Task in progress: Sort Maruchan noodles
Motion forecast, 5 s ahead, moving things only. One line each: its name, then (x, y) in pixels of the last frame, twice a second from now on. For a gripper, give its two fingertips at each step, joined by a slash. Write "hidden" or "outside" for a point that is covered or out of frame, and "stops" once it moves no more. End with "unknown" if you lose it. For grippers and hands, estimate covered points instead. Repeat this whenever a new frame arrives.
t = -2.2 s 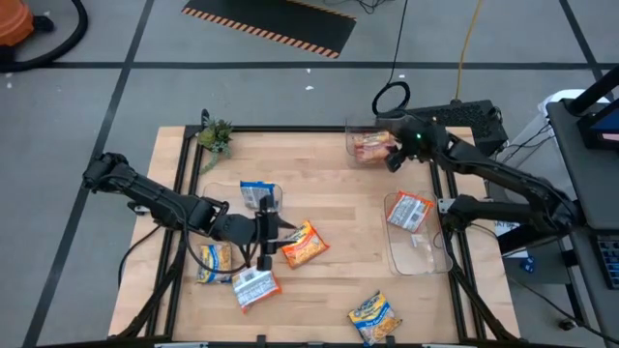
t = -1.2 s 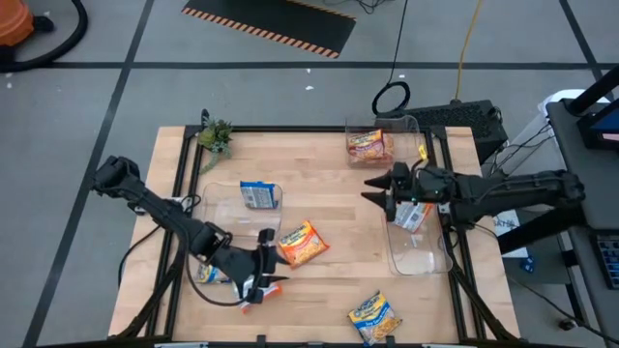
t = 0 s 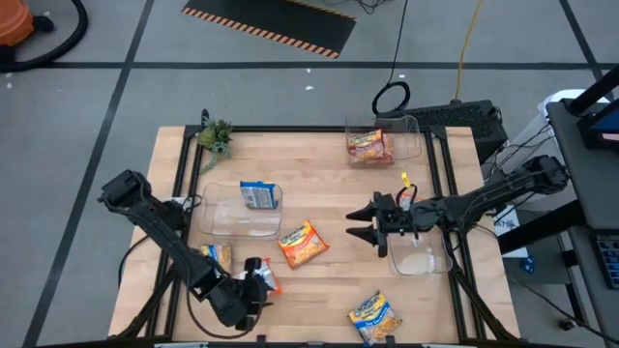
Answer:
orange noodle packet with white label: (256, 283) (256, 283) (256, 283) (256, 283) (256, 283) (258, 285) (267, 288) (277, 292) (282, 291) (285, 292) (290, 293)
blue and yellow noodle packet: (215, 263) (215, 263) (215, 263) (215, 263) (215, 263) (218, 263) (228, 262) (238, 261) stops
robot's left gripper: (274, 291)/(272, 304) (268, 288)/(265, 300) (246, 280)/(245, 292) (227, 286)/(227, 299) (230, 278)/(228, 296) (233, 272)/(230, 290) (249, 269)/(245, 287) (260, 273)/(254, 290) (267, 273)/(261, 290) (268, 281)/(265, 290) (272, 279)/(272, 279)

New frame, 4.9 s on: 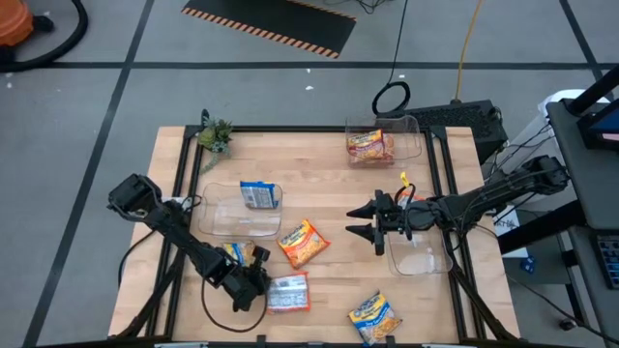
orange noodle packet with white label: (287, 293) (302, 284) (315, 240) (314, 237) (309, 234) (304, 231) (300, 226) (300, 220) (299, 215) (299, 217) (306, 223)
robot's left gripper: (270, 280)/(270, 281) (289, 268)/(289, 268) (299, 222)/(299, 222) (300, 217)/(300, 217) (299, 215)/(299, 215) (298, 209)/(298, 209) (299, 208)/(299, 208) (299, 206)/(299, 206) (299, 210)/(299, 210) (299, 219)/(299, 219) (301, 222)/(301, 222)
robot's right gripper: (346, 226)/(347, 214) (341, 229)/(341, 217) (337, 225)/(341, 211) (336, 238)/(339, 223) (329, 241)/(333, 225) (322, 243)/(325, 225) (315, 237)/(319, 221) (303, 231)/(310, 215) (304, 222)/(312, 207) (305, 220)/(311, 208) (312, 224)/(313, 216)

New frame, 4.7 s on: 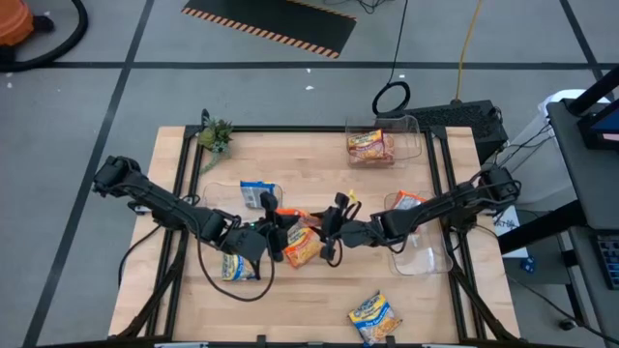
orange noodle packet with white label: (298, 219) (311, 226) (324, 222) (371, 241) (404, 227) (406, 225) (408, 228) (410, 235) (412, 241) stops
robot's left gripper: (300, 218)/(300, 218) (300, 224)/(301, 231) (275, 224)/(278, 242) (270, 225)/(273, 243) (270, 226)/(274, 243) (271, 224)/(274, 242) (274, 227)/(276, 245) (272, 231)/(274, 250) (255, 243)/(257, 258) (225, 280)/(227, 293) (214, 287)/(221, 299)
robot's right gripper: (307, 222)/(310, 213) (314, 228)/(315, 219) (337, 229)/(338, 222) (385, 246)/(386, 239) (416, 236)/(418, 230) (421, 234)/(424, 228) (418, 232)/(423, 223) (389, 220)/(392, 210) (372, 230)/(373, 218) stops

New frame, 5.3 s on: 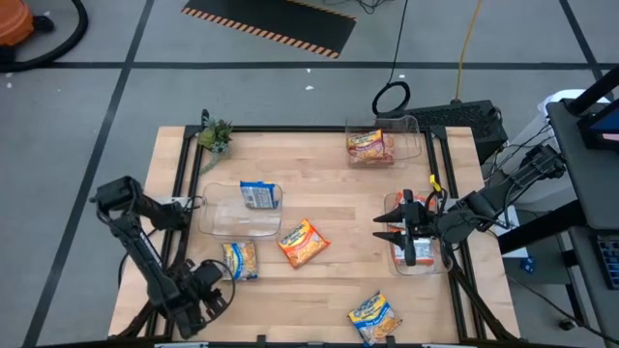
blue and yellow noodle packet: (239, 261) (240, 259) (242, 258) (245, 261) (246, 264) (246, 265) (246, 265) (247, 265) (252, 268) (262, 256) (267, 235)
robot's left gripper: (210, 280)/(218, 290) (224, 267)/(232, 278) (223, 265)/(231, 275) (225, 273)/(227, 277) (226, 277)/(227, 280) (220, 278)/(221, 279) (220, 273)/(226, 287) (225, 272)/(228, 280) (232, 280)/(232, 280) (250, 269)/(250, 269) (252, 227)/(252, 227)

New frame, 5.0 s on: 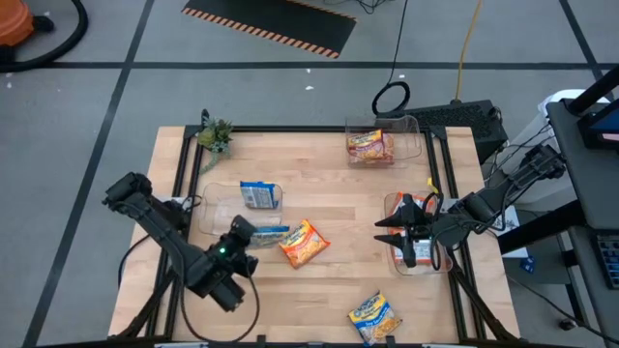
blue and yellow noodle packet: (267, 235) (270, 204) (264, 196) (261, 196) (261, 203) (254, 214) (250, 219) stops
robot's left gripper: (252, 227)/(252, 227) (257, 196)/(257, 196) (251, 189)/(251, 189) (248, 191)/(248, 191) (247, 192)/(247, 199) (236, 181)/(239, 188) (246, 190)/(250, 199) (254, 192)/(257, 201) stops
robot's right gripper: (375, 236)/(376, 225) (375, 237)/(376, 225) (375, 237)/(376, 225) (375, 237)/(376, 225) (375, 237)/(376, 225) (366, 239)/(367, 228) (340, 251)/(341, 240) (324, 250)/(325, 239) (325, 248)/(326, 232) (321, 245)/(321, 238) (322, 237)/(322, 237)

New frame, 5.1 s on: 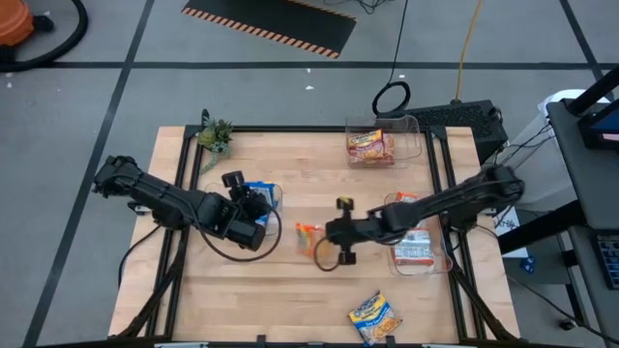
orange and yellow noodle packet: (314, 241) (342, 222) (367, 207) (387, 205) (400, 212) (405, 215) (411, 219) (410, 221) (408, 221) stops
robot's left gripper: (257, 189)/(259, 198) (256, 198)/(259, 207) (261, 215)/(264, 225) (265, 218)/(266, 228) (266, 210)/(268, 220) (269, 204)/(272, 214) (281, 204)/(283, 214) (295, 214)/(296, 225) (325, 253)/(323, 264) (341, 284)/(336, 299) (343, 300)/(338, 320)
robot's right gripper: (325, 232)/(325, 232) (356, 211)/(356, 211) (376, 197)/(376, 197) (400, 193)/(400, 193) (415, 202)/(415, 202) (417, 198)/(417, 198) (426, 205)/(426, 205) (425, 204)/(428, 199) (399, 207)/(402, 200) (377, 221)/(379, 212) (374, 227)/(375, 218)

